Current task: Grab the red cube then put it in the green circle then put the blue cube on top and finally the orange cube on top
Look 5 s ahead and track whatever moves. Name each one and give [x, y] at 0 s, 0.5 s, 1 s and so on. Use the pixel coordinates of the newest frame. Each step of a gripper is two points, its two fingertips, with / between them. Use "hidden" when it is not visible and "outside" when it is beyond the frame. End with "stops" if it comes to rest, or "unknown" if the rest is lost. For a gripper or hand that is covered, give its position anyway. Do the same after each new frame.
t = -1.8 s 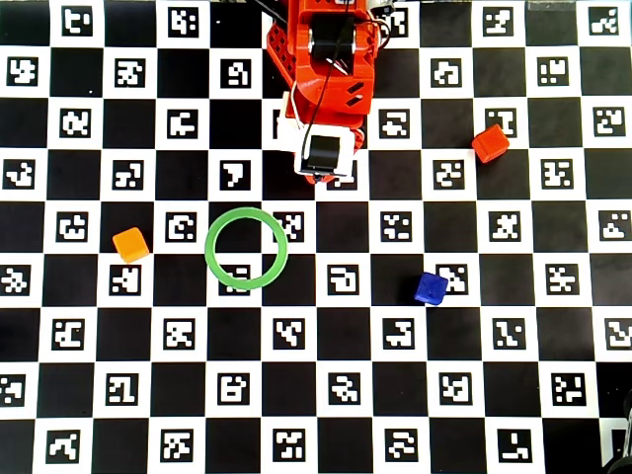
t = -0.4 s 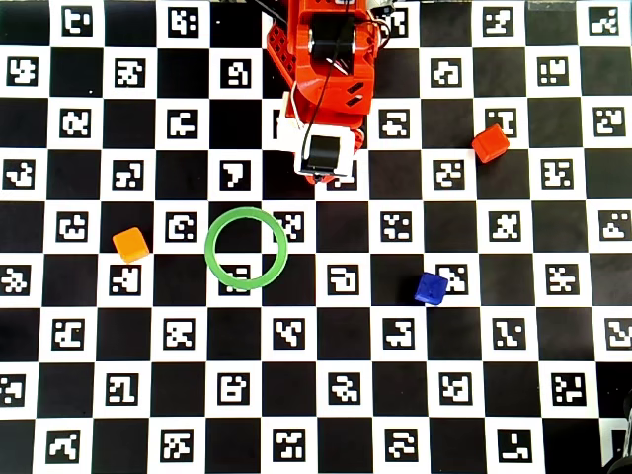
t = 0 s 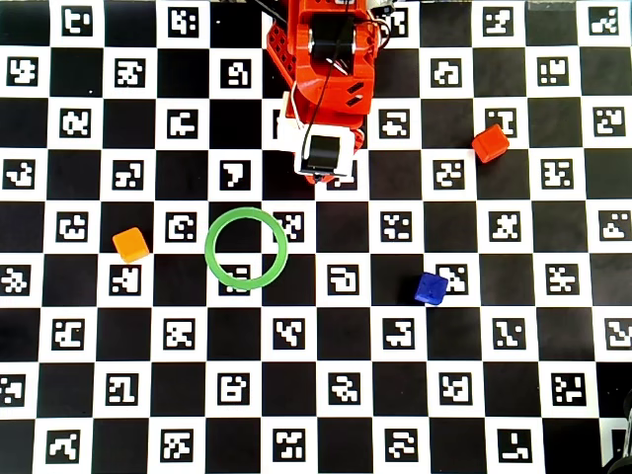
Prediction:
red robot gripper: [319, 181]/[320, 176] [319, 181]/[320, 176] [319, 181]/[320, 176] [324, 179]/[325, 174] [353, 175]/[352, 170] [418, 178]/[414, 168] [486, 181]/[476, 156] [520, 163]/[496, 128] [514, 172]/[493, 128] [512, 179]/[489, 130] [512, 183]/[487, 133]

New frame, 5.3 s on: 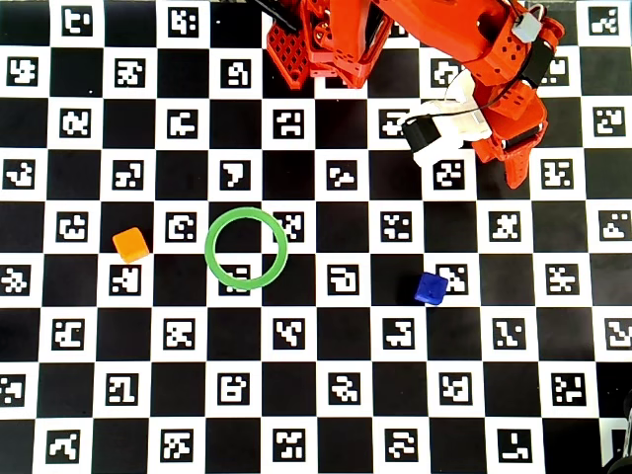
red cube: [490, 144] [480, 153] [469, 161] [459, 170] hidden hidden hidden [246, 246] stops
red robot gripper: [512, 187]/[486, 134] [497, 186]/[475, 143] [482, 186]/[465, 151] [467, 186]/[454, 159] [397, 211]/[388, 184] [328, 236]/[322, 209] [258, 262]/[256, 234] [249, 266]/[248, 235] [247, 267]/[247, 233] [244, 268]/[245, 232] [247, 273]/[249, 233]

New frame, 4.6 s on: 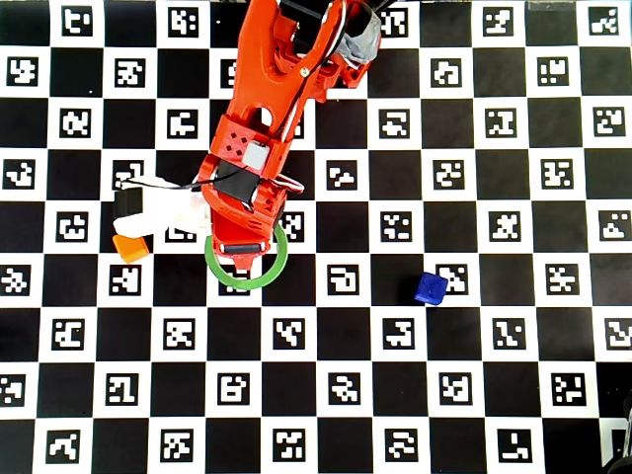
red robot gripper: [243, 269]/[245, 232] [248, 274]/[251, 233] [253, 280]/[256, 234] [259, 285]/[262, 235] [338, 285]/[341, 236] [409, 301]/[409, 250] [451, 318]/[450, 267] [457, 325]/[456, 273] [443, 326]/[443, 275] [431, 326]/[433, 276] [413, 319]/[415, 274]

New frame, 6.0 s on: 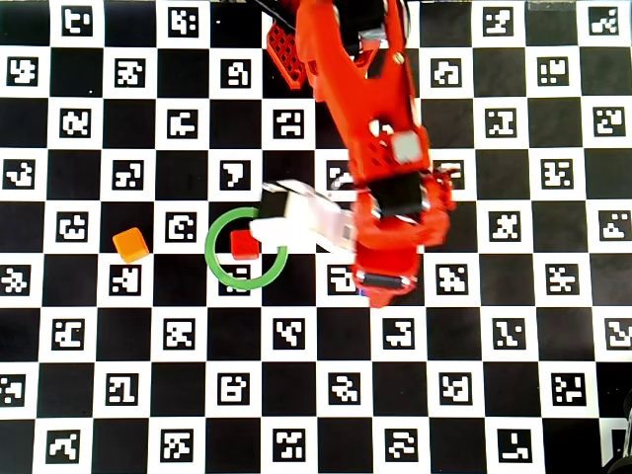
blue cube: [375, 282] [300, 235] [266, 221] [260, 233] [248, 242] stops
red robot gripper: [378, 305]/[378, 271] [302, 258]/[303, 224] [269, 243]/[268, 210] [264, 253]/[262, 221] [251, 263]/[250, 230] [251, 262]/[250, 228] [251, 266]/[250, 228] [253, 269]/[251, 228] [259, 266]/[257, 225] [246, 273]/[249, 229] [166, 274]/[185, 232]

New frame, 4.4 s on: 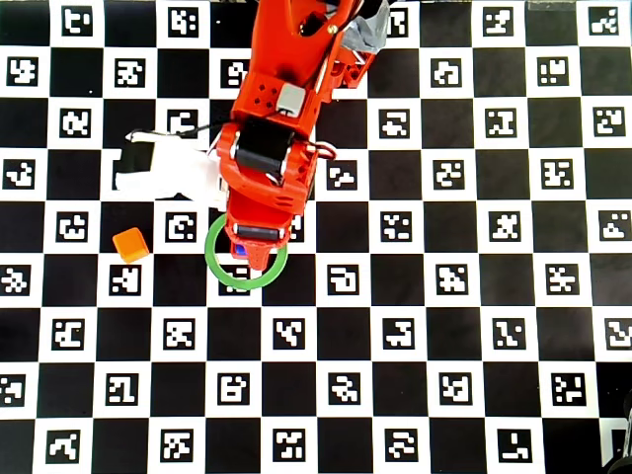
orange cube: [130, 245] [130, 245] hidden [130, 245] [130, 245] [130, 245] [134, 245] [137, 245] [142, 238] [150, 236] [154, 238]
red robot gripper: [258, 270]/[258, 226] [184, 276]/[200, 233] [115, 266]/[146, 229] [95, 261]/[137, 229] [100, 260]/[144, 231] [93, 266]/[145, 235] [102, 262]/[147, 237] [111, 258]/[148, 238] [116, 254]/[153, 231] [126, 254]/[160, 227] [134, 260]/[163, 228]

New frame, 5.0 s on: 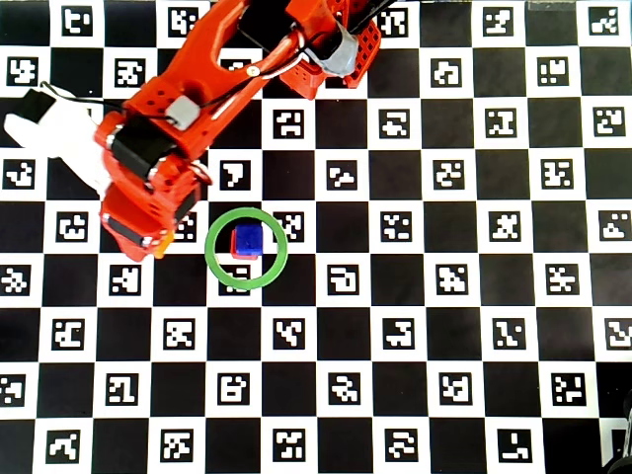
orange cube: [154, 238] [208, 256] hidden hidden hidden hidden hidden hidden hidden hidden hidden
red robot gripper: [134, 260]/[163, 228] [199, 279]/[213, 244] [243, 267]/[249, 234] [238, 266]/[245, 233] [233, 266]/[242, 232] [239, 264]/[246, 230] [248, 264]/[254, 229] [247, 264]/[252, 229] [245, 264]/[251, 228] [252, 268]/[255, 223] [261, 273]/[261, 217]

